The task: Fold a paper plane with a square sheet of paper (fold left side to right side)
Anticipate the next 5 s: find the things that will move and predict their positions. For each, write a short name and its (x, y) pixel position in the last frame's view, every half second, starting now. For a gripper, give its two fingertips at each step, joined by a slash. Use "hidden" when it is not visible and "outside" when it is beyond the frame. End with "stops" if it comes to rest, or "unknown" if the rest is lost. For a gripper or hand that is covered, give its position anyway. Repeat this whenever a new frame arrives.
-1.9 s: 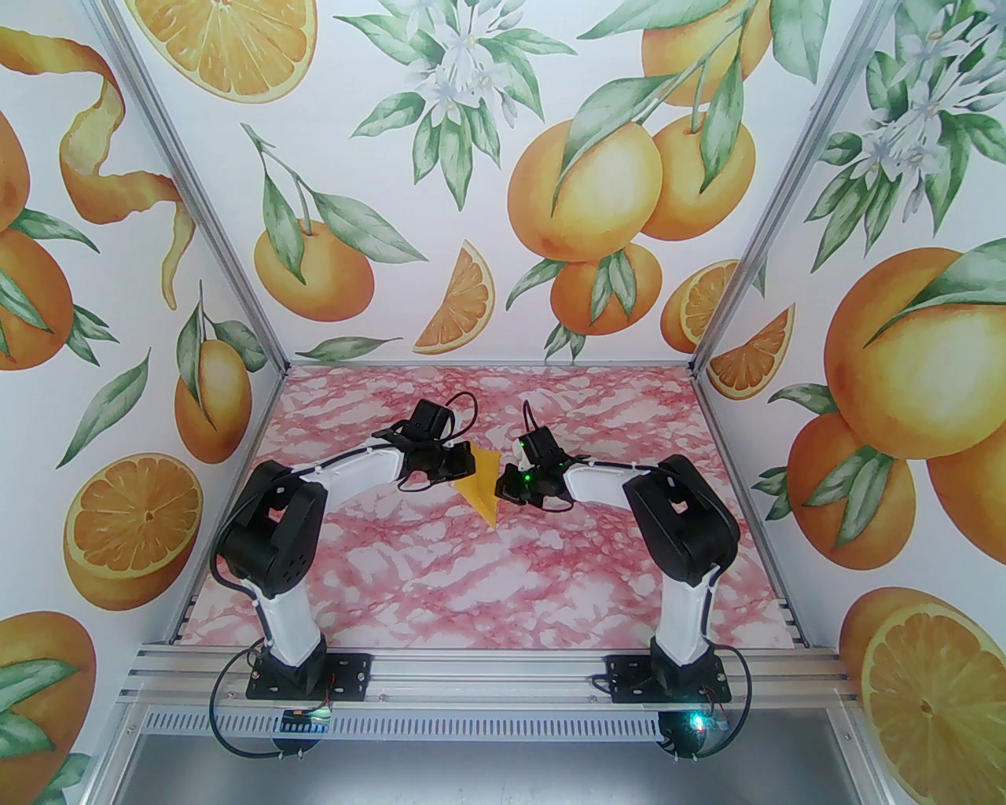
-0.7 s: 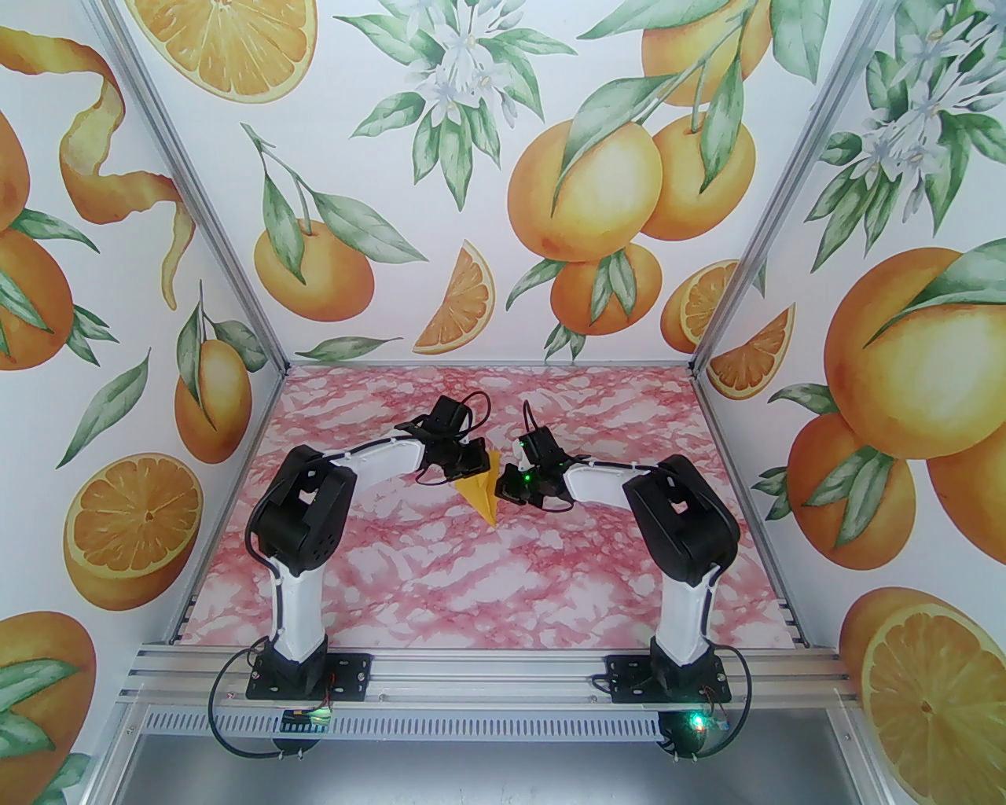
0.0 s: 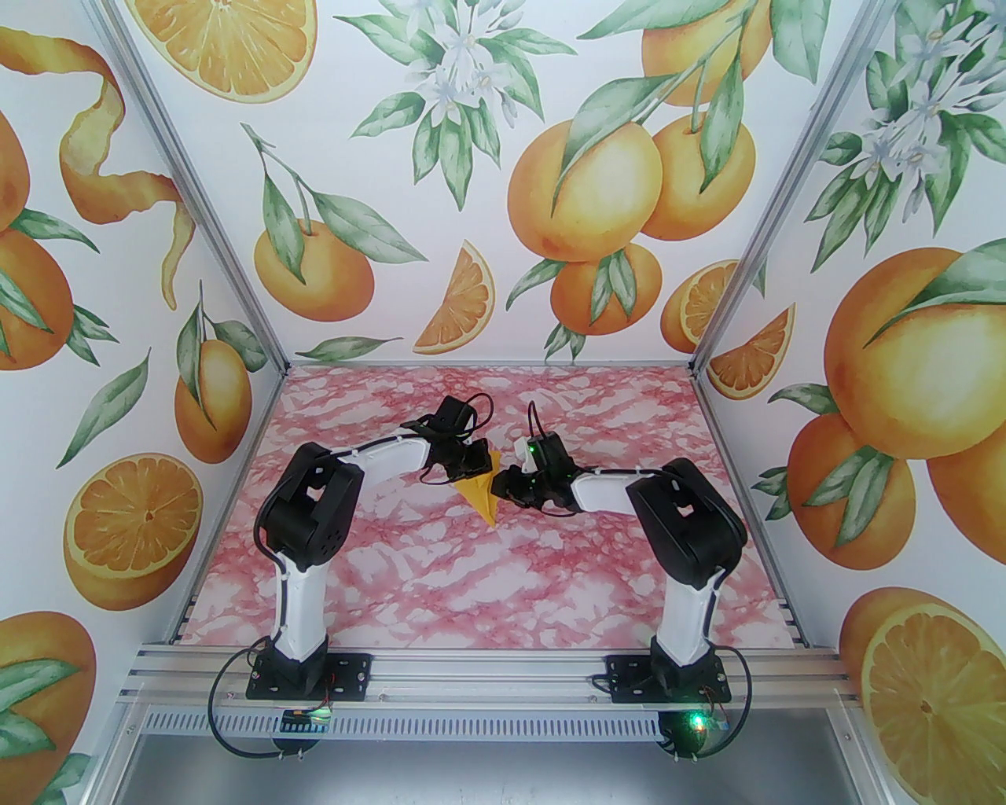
left gripper: (490, 469)/(487, 472) (492, 470)/(489, 473) (492, 470)/(489, 473) (492, 470)/(489, 473) (492, 470)/(489, 473) (492, 470)/(489, 473) (494, 464)/(491, 467) (490, 455)/(487, 460) (488, 477)/(484, 482) (485, 499)/(482, 504) (491, 506)/(487, 511)

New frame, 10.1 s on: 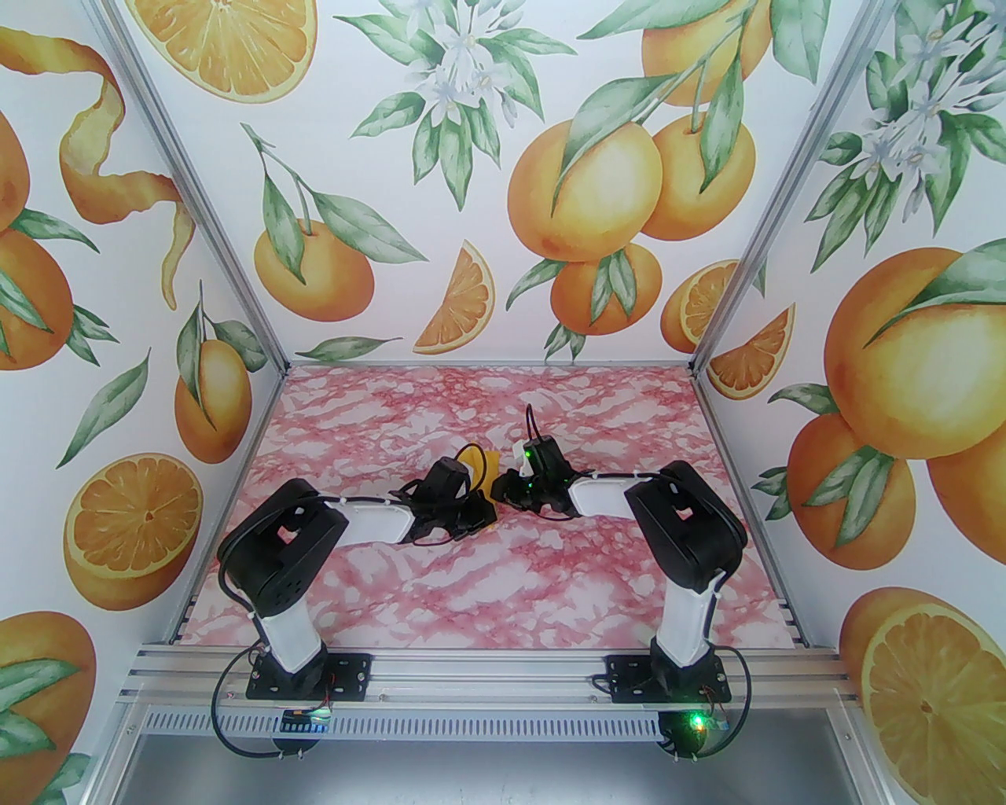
left gripper: (497, 517)/(494, 522) (497, 519)/(494, 524) (497, 520)/(494, 525) (486, 470)/(483, 475) (490, 470)/(487, 475) (467, 475)/(464, 480) (467, 483)/(464, 487) (472, 476)/(469, 480) (486, 471)/(482, 475) stops

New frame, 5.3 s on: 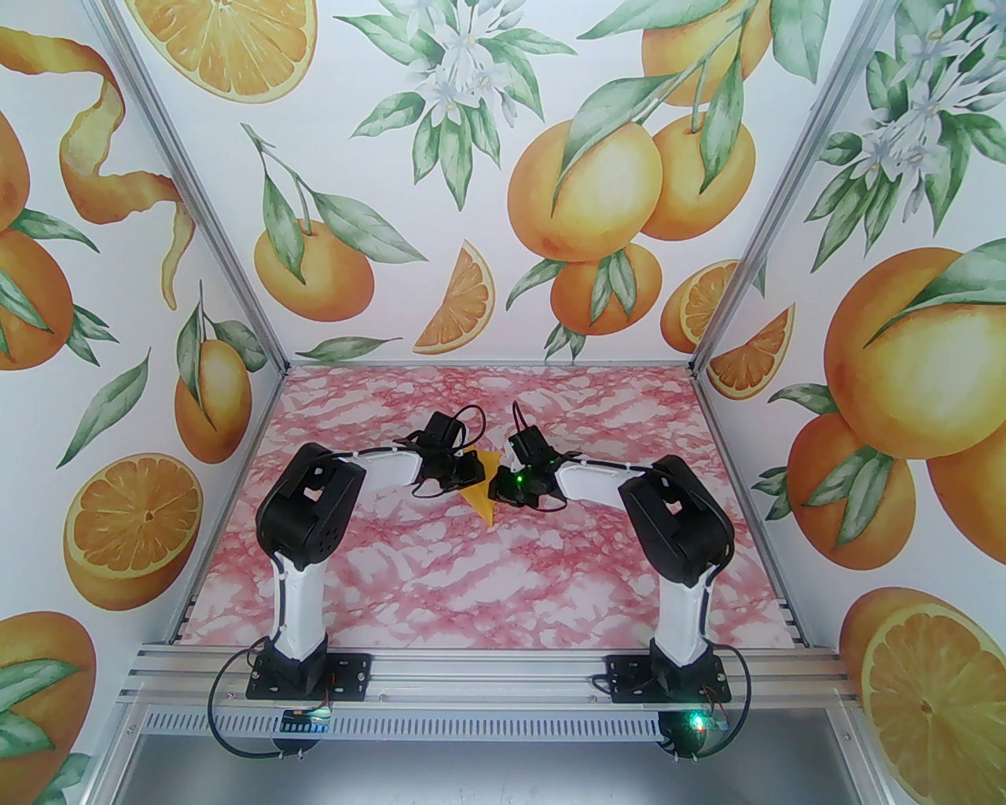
left gripper: (484, 476)/(481, 481) (485, 476)/(482, 481) (487, 476)/(484, 481) (487, 476)/(484, 481) (487, 476)/(484, 481) (487, 478)/(484, 483) (487, 483)/(484, 487) (487, 487)/(484, 492) (487, 492)/(484, 497) (479, 468)/(476, 473) (471, 444)/(468, 449)

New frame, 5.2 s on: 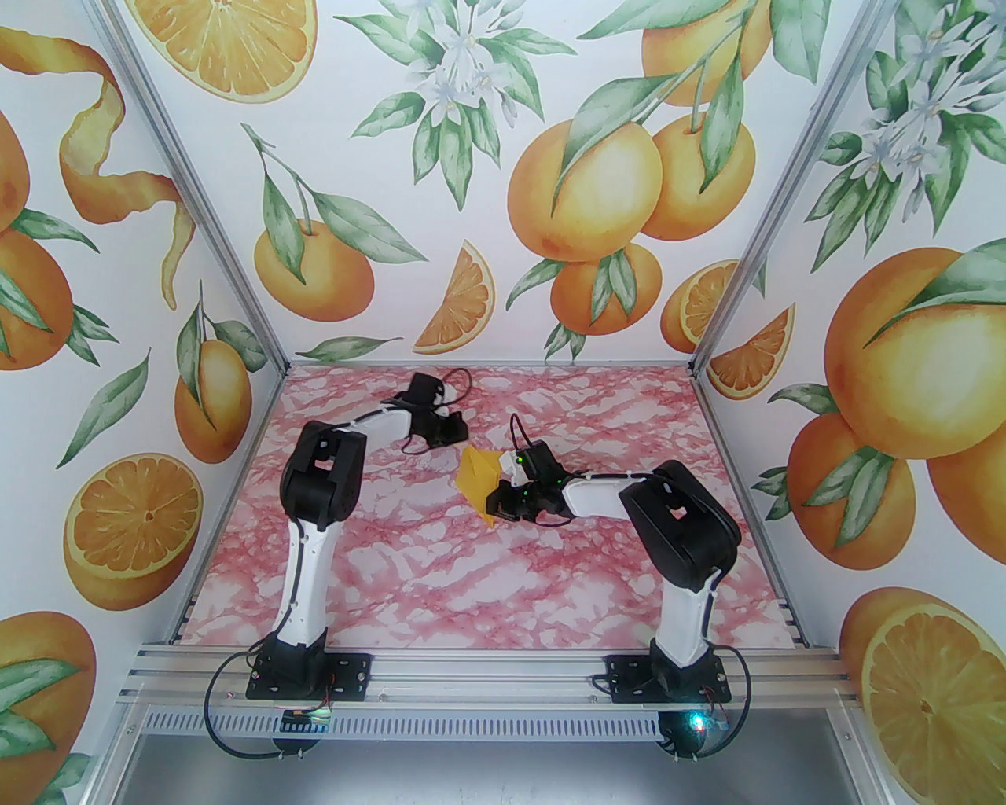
left gripper: (468, 436)/(465, 440) (483, 448)/(480, 453) (483, 459)/(480, 464) (481, 462)/(478, 467) (481, 460)/(478, 464) (481, 451)/(478, 456) (469, 481)/(458, 495) (476, 483)/(458, 501) (476, 489)/(452, 507) (485, 487)/(460, 508) (486, 493)/(462, 515)
right gripper: (486, 511)/(489, 516) (486, 511)/(489, 516) (487, 511)/(490, 516) (490, 517)/(494, 521) (495, 518)/(498, 523) (490, 497)/(494, 502) (488, 485)/(491, 490) stops

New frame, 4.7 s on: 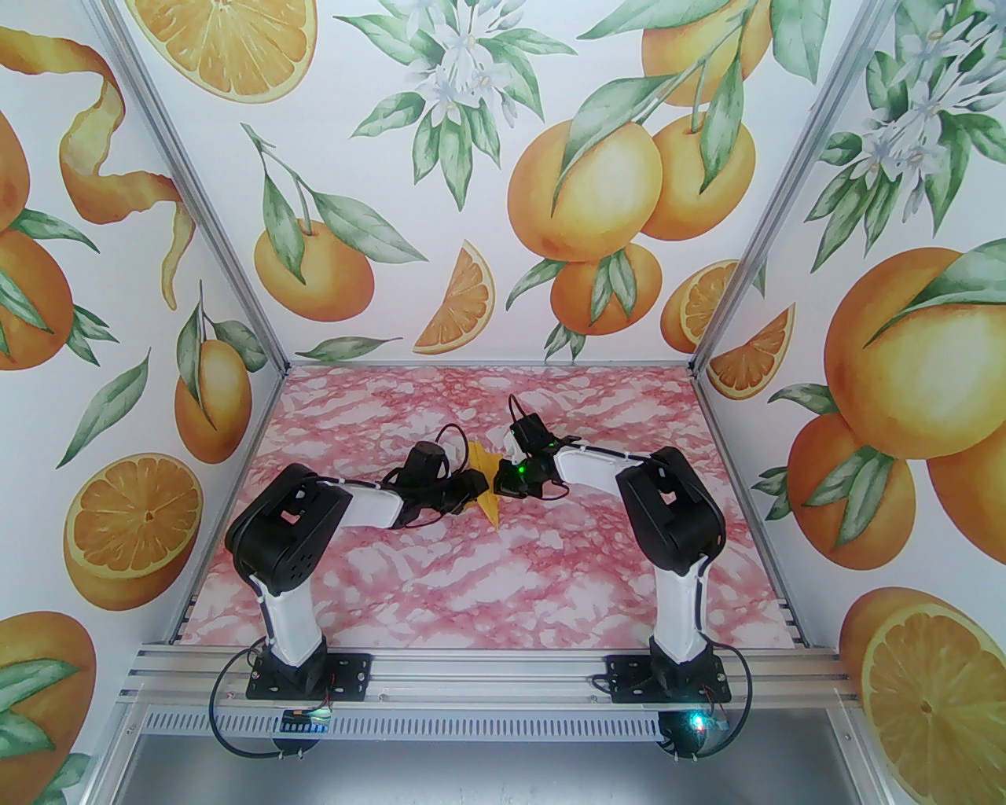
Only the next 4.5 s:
left gripper: (489, 486)/(464, 509) (489, 492)/(465, 512) (491, 489)/(473, 505) (491, 486)/(477, 499) (490, 484)/(479, 494) (497, 483)/(489, 487) (498, 511)/(486, 508) (501, 494)/(490, 496) (481, 506)/(474, 509) (469, 509)/(464, 512)
right gripper: (494, 489)/(497, 494) (494, 490)/(497, 495) (501, 486)/(504, 491) (514, 483)/(517, 488) (527, 484)/(530, 489) (542, 483)/(545, 487) (553, 483)/(556, 487) (529, 490)/(532, 495) (504, 491)/(507, 496) (495, 496)/(498, 500)

